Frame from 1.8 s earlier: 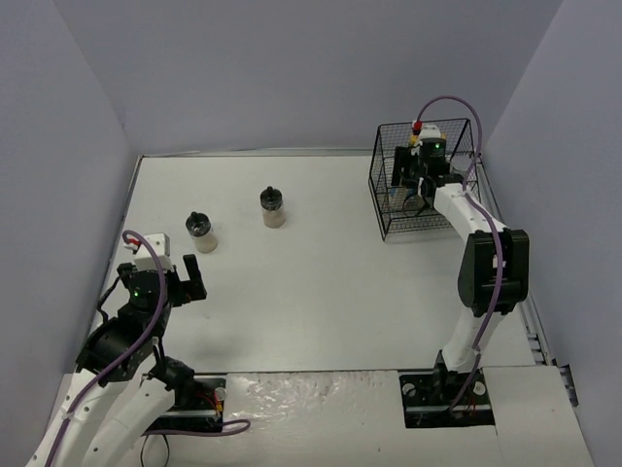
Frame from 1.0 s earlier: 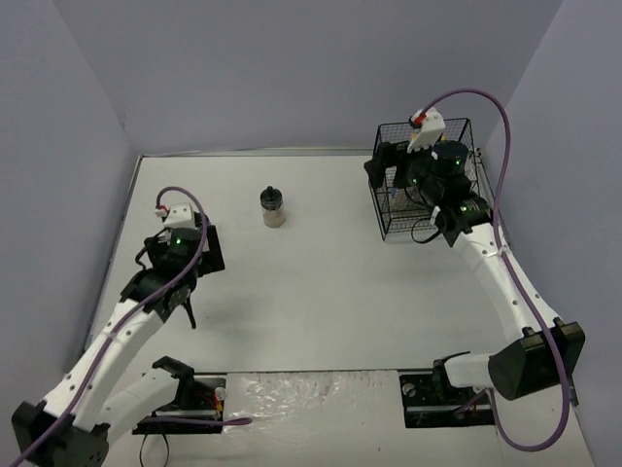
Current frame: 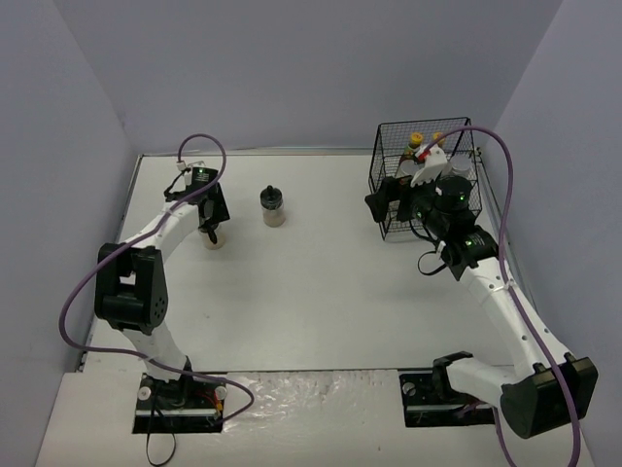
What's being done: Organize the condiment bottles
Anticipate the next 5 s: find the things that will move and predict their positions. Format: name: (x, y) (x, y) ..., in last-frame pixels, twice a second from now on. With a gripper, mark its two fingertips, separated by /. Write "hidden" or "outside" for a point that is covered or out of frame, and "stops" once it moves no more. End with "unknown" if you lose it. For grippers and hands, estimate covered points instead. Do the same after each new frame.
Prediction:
black-capped shaker bottle: (211, 230) (296, 262) (320, 271) (320, 271) (320, 271) (320, 271) hidden hidden (419, 204) (454, 192) (454, 190)
robot's left gripper: (200, 224)/(219, 218) (286, 247)/(305, 251) (312, 257)/(338, 270) (294, 231)/(327, 243) (194, 248)/(231, 244) (160, 271)/(199, 264) stops
robot's right gripper: (366, 200)/(397, 191) (364, 203)/(394, 195) (367, 210)/(397, 201) (373, 208)/(405, 197) (319, 258)/(342, 236) (309, 279)/(331, 255) (309, 274)/(324, 258) (331, 254)/(347, 244) (420, 195)/(441, 198) (449, 182)/(469, 188) (449, 179)/(468, 184)

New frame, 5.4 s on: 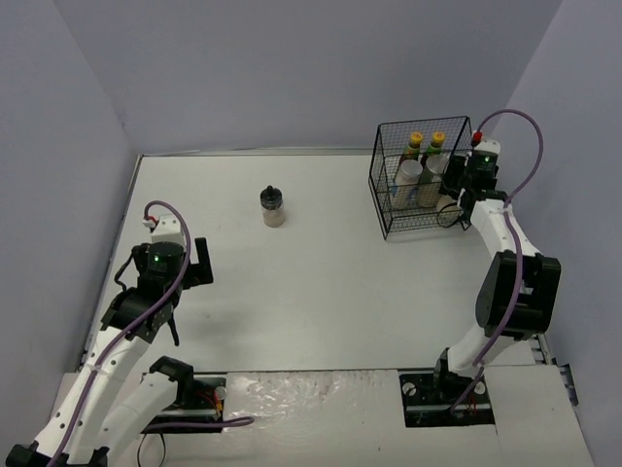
black-capped shaker bottle: (272, 207) (272, 207) (272, 207) (272, 207) (270, 213) (293, 269) (296, 280) (296, 280) (296, 280) (296, 280) (300, 275)
robot's left gripper: (165, 269)/(203, 264) (185, 263)/(221, 259) (233, 211)/(266, 210) (260, 192)/(289, 194) (266, 207)/(284, 209) (288, 264)/(306, 272) (284, 261)/(315, 274) (211, 228)/(249, 228) (161, 272)/(199, 266) stops
robot's right gripper: (446, 185)/(464, 190) (436, 189)/(466, 197) (451, 169)/(487, 180) (419, 202)/(453, 206) (409, 205)/(442, 206) (365, 222)/(396, 215) (352, 227)/(382, 217) (329, 227)/(357, 208) (288, 289)/(305, 261) (287, 291)/(303, 266) (290, 282)/(301, 266)

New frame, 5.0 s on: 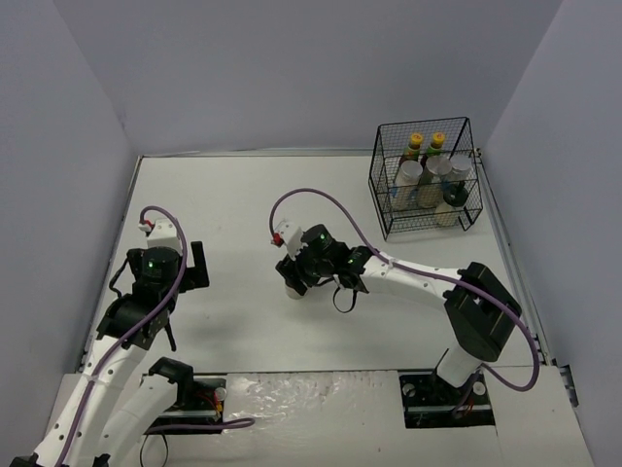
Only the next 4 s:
black-capped shaker bottle: (295, 279) (366, 217) (409, 198) (418, 202) (416, 208) stops
robot's right gripper: (288, 282)/(298, 267) (360, 215)/(378, 208) (416, 186)/(436, 188) (411, 191)/(430, 193) (408, 198)/(426, 200) (410, 178)/(443, 182) (443, 208)/(484, 212) (452, 244)/(492, 250) (448, 244)/(488, 251)

